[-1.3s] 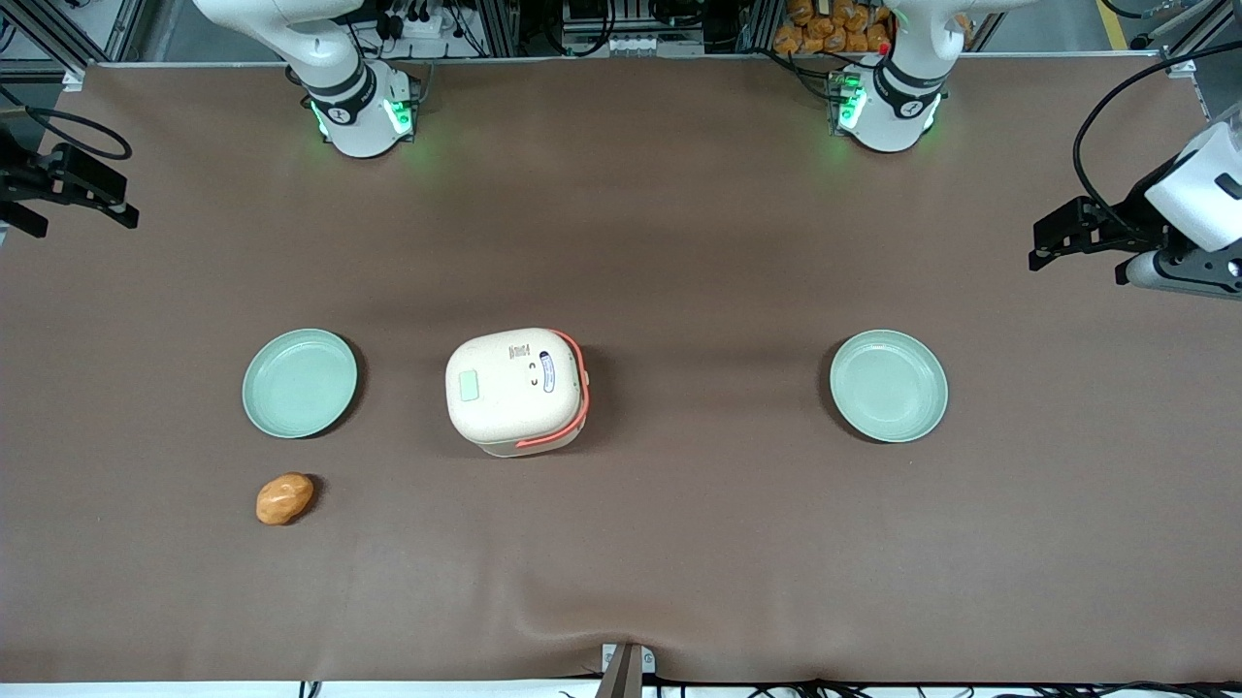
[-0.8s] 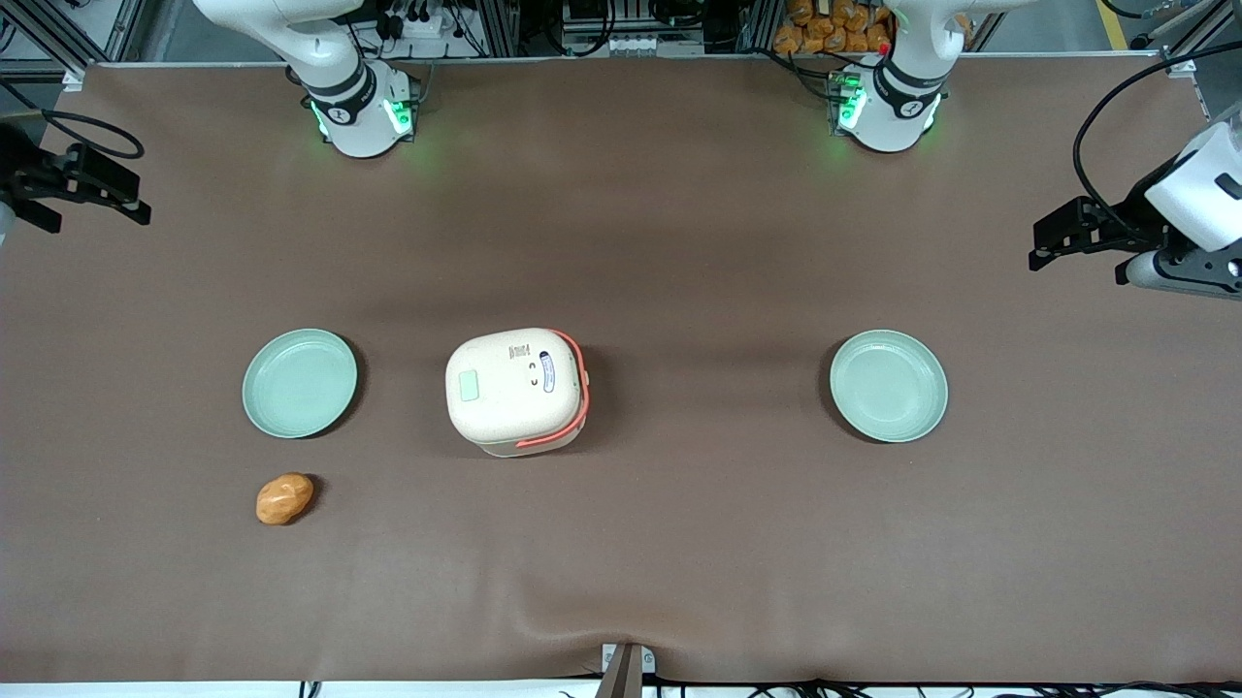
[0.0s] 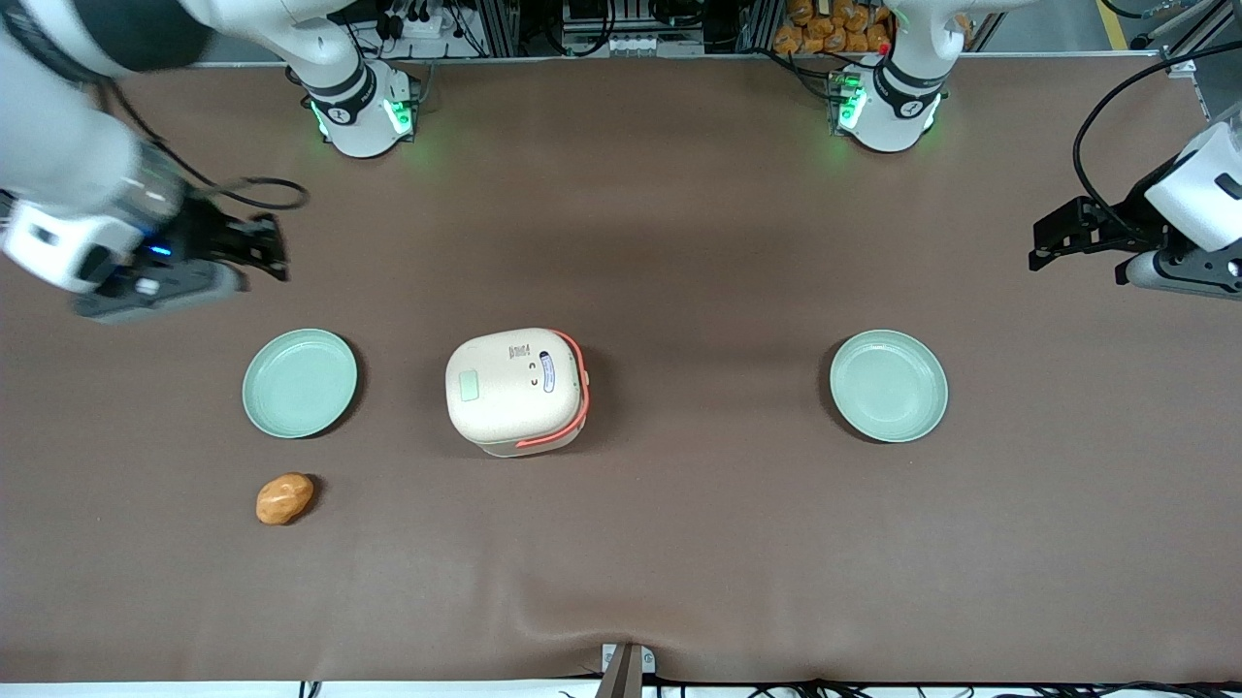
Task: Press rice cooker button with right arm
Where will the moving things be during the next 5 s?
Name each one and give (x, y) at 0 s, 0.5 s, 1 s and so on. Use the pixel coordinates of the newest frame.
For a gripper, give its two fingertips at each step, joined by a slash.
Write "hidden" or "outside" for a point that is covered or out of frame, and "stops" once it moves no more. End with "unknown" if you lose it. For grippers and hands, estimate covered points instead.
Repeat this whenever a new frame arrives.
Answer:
gripper: (250, 285)/(289, 276) (374, 330)/(375, 330) (433, 379)/(434, 379) (455, 386)/(455, 386) (471, 389)/(472, 389) (467, 389)/(467, 389) (466, 388)/(467, 388) (469, 390)/(470, 389) (461, 381)/(462, 381) (333, 348)/(379, 341) (167, 294)/(244, 288)

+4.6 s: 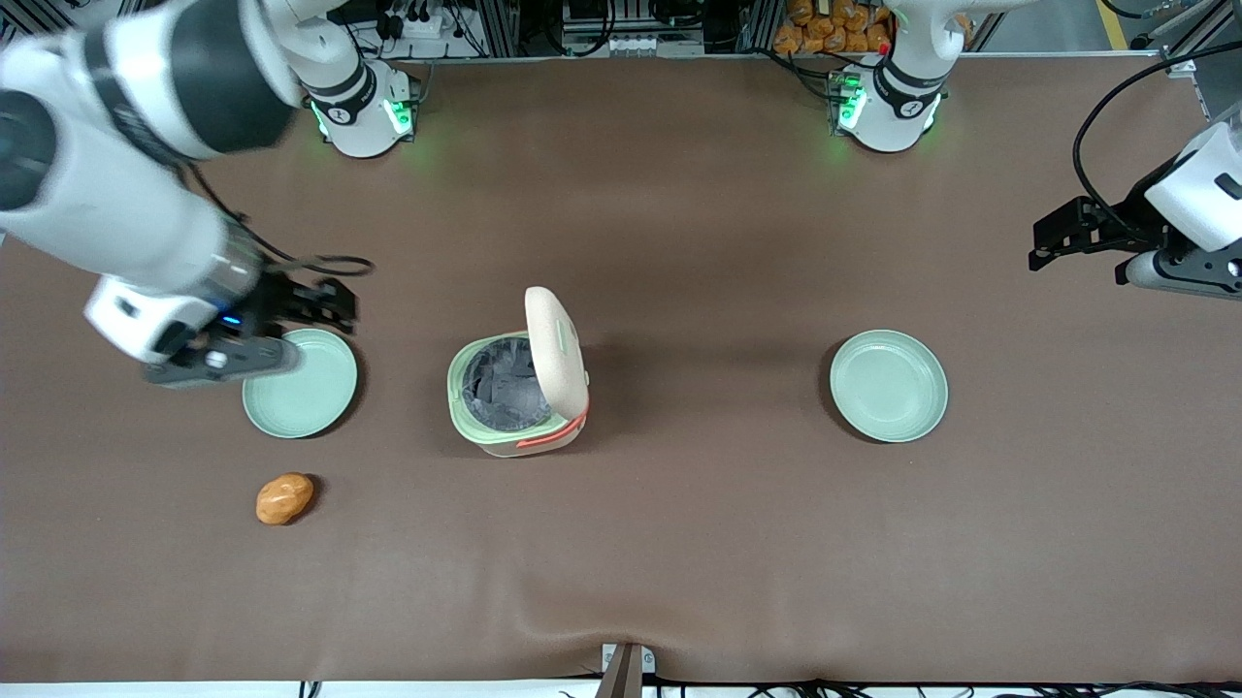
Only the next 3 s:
gripper: (289, 338)/(349, 329) (136, 280)/(214, 275) (105, 263)/(184, 256) (106, 263)/(184, 256) (103, 258)/(179, 251) (68, 236)/(146, 234) (66, 214)/(143, 212)

